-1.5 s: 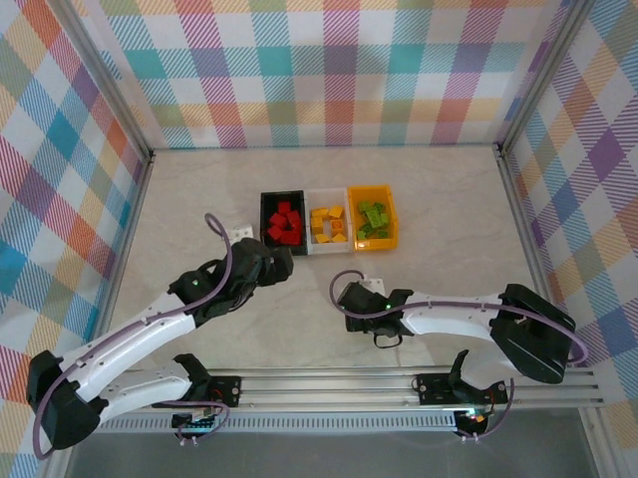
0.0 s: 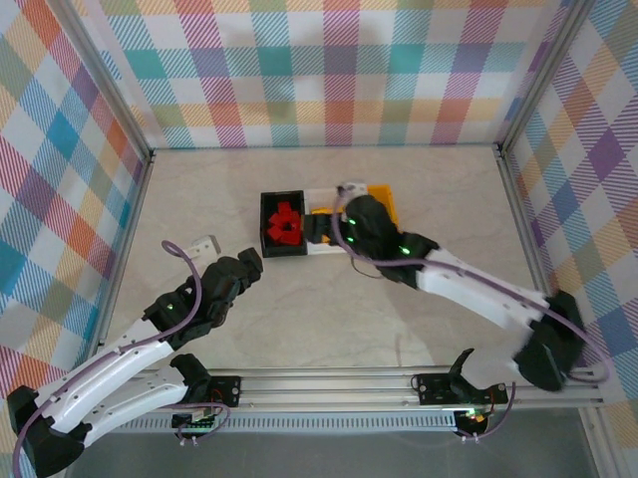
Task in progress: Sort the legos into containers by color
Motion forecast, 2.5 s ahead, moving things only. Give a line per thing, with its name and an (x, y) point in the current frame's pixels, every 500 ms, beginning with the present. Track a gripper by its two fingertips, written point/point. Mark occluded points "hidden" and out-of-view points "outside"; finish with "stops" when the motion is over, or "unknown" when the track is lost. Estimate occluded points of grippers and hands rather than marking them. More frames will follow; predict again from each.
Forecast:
robot's left gripper: (213, 269)/(248, 253) (170, 241)/(205, 224) (196, 238)/(231, 233) stops
robot's right gripper: (309, 217)/(344, 213) (382, 240)/(420, 246) (402, 242)/(441, 250) (441, 235)/(477, 245) (428, 228)/(462, 232) (427, 228)/(460, 231)

